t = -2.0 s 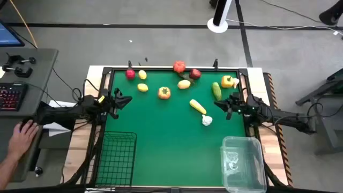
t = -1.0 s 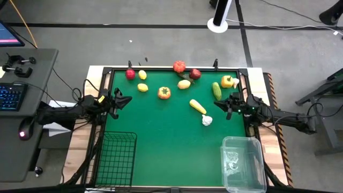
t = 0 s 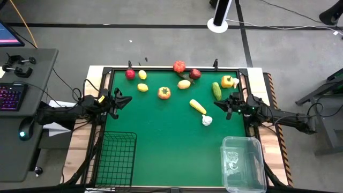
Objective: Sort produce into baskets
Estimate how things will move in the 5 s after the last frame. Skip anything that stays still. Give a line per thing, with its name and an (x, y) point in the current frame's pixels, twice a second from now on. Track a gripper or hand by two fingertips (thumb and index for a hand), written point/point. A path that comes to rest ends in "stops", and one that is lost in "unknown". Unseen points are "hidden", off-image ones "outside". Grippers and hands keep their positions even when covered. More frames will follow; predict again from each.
yellow corn cob: (198, 106) (198, 106) (198, 106) (198, 106) (198, 106) (198, 106) (198, 106) (202, 102) (225, 129) (242, 152) (236, 157)
robot's right gripper: (214, 102)/(214, 102) (214, 102)/(214, 102) (214, 102)/(214, 102) (236, 79)/(236, 79) (204, 89)/(204, 89) (194, 104)/(199, 98) (194, 108)/(200, 100) (202, 102)/(203, 100) (225, 129)/(226, 128) (244, 153)/(249, 149) (230, 158)/(234, 152)

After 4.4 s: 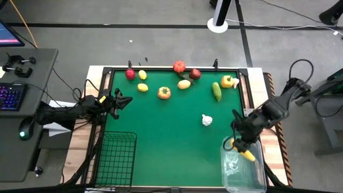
yellow corn cob: (243, 151) (237, 156) (231, 161) (228, 165) stops
hand on the right: outside outside outside outside outside (180, 190)/(194, 179) (180, 184)/(195, 175) (179, 178)/(194, 171) (177, 178)/(193, 171) (175, 181)/(193, 174) (173, 182)/(193, 176)
robot's right gripper: (240, 151)/(244, 148) (245, 161)/(250, 154) (174, 120)/(177, 114) (146, 92)/(148, 84) (149, 78)/(153, 72) (171, 68)/(177, 64) (177, 57)/(184, 56) (173, 56)/(180, 55) (170, 59)/(179, 57) (175, 64)/(185, 60) (174, 62)/(185, 59)

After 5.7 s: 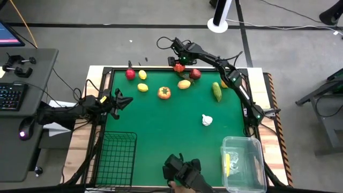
small red-orange pumpkin: (179, 66) (178, 66) (178, 69) (187, 84) (212, 115) (237, 146) (241, 164) (235, 172) (238, 171) stops
robot's right gripper: (174, 66)/(184, 66) (175, 67)/(182, 67) (174, 65)/(180, 63) (188, 86)/(190, 82) (221, 126)/(224, 122) (243, 153)/(250, 149) (242, 161)/(251, 154) (215, 141)/(223, 136) (202, 115)/(212, 108) (204, 120)/(213, 112) (208, 126)/(216, 117)

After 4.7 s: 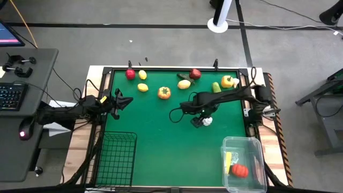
small red-orange pumpkin: (240, 170) (240, 171) (240, 172) (240, 172) (239, 172) (239, 175) (239, 177) stops
white garlic bulb: (207, 120) hidden hidden (223, 123) (240, 144) (238, 148) (236, 152) stops
robot's left gripper: (133, 99)/(133, 99) (133, 99)/(133, 99) (133, 99)/(133, 99) (133, 99)/(133, 99) (133, 99)/(133, 99) (133, 99)/(133, 99) (122, 89)/(122, 89) (136, 78)/(136, 79) (139, 87)/(144, 93) (138, 84)/(143, 93) (141, 84)/(145, 93)
robot's right gripper: (202, 122)/(211, 114) (209, 125)/(216, 118) (207, 119)/(211, 114) (230, 135)/(236, 131) (246, 156)/(252, 150) (248, 167)/(259, 159) (226, 147)/(235, 142) (218, 123)/(228, 118) (215, 117)/(225, 110) (214, 112)/(224, 105) (214, 109)/(224, 103)

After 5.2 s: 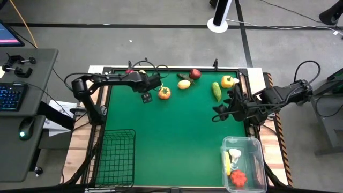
yellow lemon: hidden hidden hidden hidden (125, 134) (116, 143) (114, 146) stops
robot's left gripper: (143, 84)/(146, 93) (141, 82)/(145, 91) (141, 86)/(142, 90) (149, 93)/(150, 95) (122, 134)/(123, 137) (120, 136)/(122, 143) (154, 98)/(159, 104) (164, 90)/(170, 95) (170, 81)/(175, 87) (174, 75)/(179, 81) (165, 75)/(172, 81)
robot's right gripper: (214, 107)/(224, 101) (213, 106)/(224, 100) (211, 109)/(222, 103) (211, 109)/(221, 101) (211, 109)/(221, 101) (211, 109)/(221, 101) (203, 92)/(214, 88) (202, 92)/(214, 89) (202, 92)/(213, 89) (200, 94)/(211, 91) (199, 95)/(211, 91)

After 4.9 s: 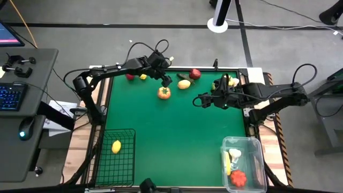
orange-red tomato: (164, 93) (164, 93) (159, 96) (152, 97) (157, 97) (178, 110) (132, 139) (109, 159) (111, 152) (113, 148) (115, 162)
robot's left gripper: (165, 74)/(172, 81) (164, 85)/(170, 91) (160, 93)/(167, 100) (156, 94)/(160, 100) (158, 93)/(162, 99) (186, 108)/(186, 116) (141, 137)/(142, 146) (116, 157)/(116, 169) (115, 152)/(116, 161) (120, 145)/(121, 156) (128, 134)/(130, 147)
robot's right gripper: (199, 95)/(211, 91) (200, 95)/(211, 91) (201, 95)/(212, 91) (201, 95)/(213, 91) (201, 95)/(213, 91) (212, 86)/(223, 82) (211, 88)/(222, 82) (201, 94)/(212, 89) (202, 93)/(212, 88) (201, 94)/(211, 91) (202, 86)/(213, 86)

